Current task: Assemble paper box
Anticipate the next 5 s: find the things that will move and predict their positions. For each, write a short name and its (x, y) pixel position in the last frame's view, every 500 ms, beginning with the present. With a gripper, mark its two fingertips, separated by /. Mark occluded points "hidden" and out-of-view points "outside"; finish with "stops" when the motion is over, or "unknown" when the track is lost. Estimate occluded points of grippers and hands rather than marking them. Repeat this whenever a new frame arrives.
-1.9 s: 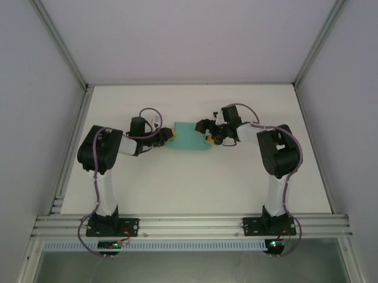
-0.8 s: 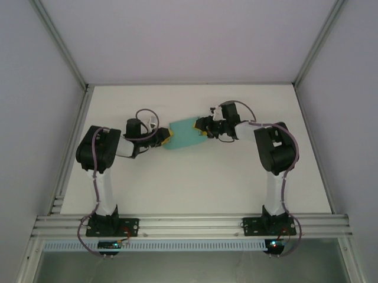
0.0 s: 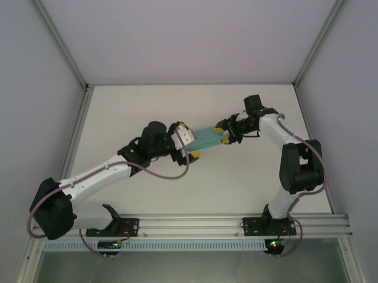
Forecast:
teal paper box: (205, 139) (207, 140) (207, 139) (205, 137) (199, 155) (197, 160) (197, 160) (196, 159) (197, 158) stops
robot's left gripper: (188, 127)/(198, 148) (188, 133)/(193, 155) (190, 131)/(195, 144) (191, 132)/(194, 141) (185, 153)/(186, 161) (185, 156)/(185, 164) (184, 156)/(185, 164) (184, 155)/(185, 162) (188, 151)/(189, 158) (187, 149)/(189, 158) (183, 138)/(191, 155)
robot's right gripper: (214, 131)/(218, 137) (216, 133)/(219, 140) (216, 131)/(219, 140) (215, 124)/(224, 143) (241, 122)/(260, 121) (218, 149)/(227, 136) (216, 150)/(219, 145) (213, 146)/(214, 146) (216, 144)/(216, 144) (216, 146)/(216, 146) (214, 146)/(214, 146)

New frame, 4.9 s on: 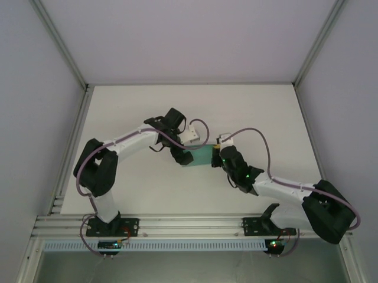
robot's left gripper: (183, 140)/(191, 157) (171, 136)/(181, 148) (173, 142)/(174, 143) (175, 142)/(175, 142) (175, 144)/(175, 144) (176, 148)/(176, 148) (176, 147)/(176, 147) (176, 147)/(176, 147) (173, 150)/(180, 152) (162, 145)/(181, 149) (173, 153)/(181, 154)
robot's right gripper: (215, 146)/(215, 146) (210, 144)/(210, 144) (209, 144)/(209, 144) (209, 146)/(209, 146) (210, 147)/(210, 147) (210, 148)/(210, 148) (207, 148)/(215, 147) (206, 143)/(221, 140) (210, 143)/(223, 143) (210, 145)/(223, 146) (210, 146)/(219, 147)

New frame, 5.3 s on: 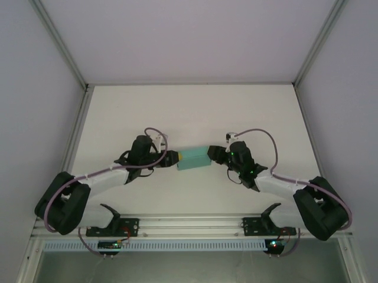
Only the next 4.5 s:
teal paper box: (194, 158) (192, 157) (189, 157) (188, 156) (188, 154) hidden hidden (194, 146) stops
robot's left gripper: (176, 155)/(180, 155) (176, 152)/(179, 151) (169, 148)/(181, 147) (154, 137)/(173, 137) (129, 140)/(150, 137) (126, 146)/(147, 143) (125, 146)/(146, 142) (108, 139)/(129, 133) (97, 145)/(118, 140) (102, 135)/(122, 132)
robot's right gripper: (210, 149)/(217, 150) (210, 144)/(210, 144) (202, 143)/(210, 143) (190, 142)/(205, 129) (188, 159)/(188, 142) (190, 145)/(191, 136) (198, 160)/(199, 140) (221, 140)/(237, 125) (251, 141)/(271, 141) (249, 131)/(269, 131)

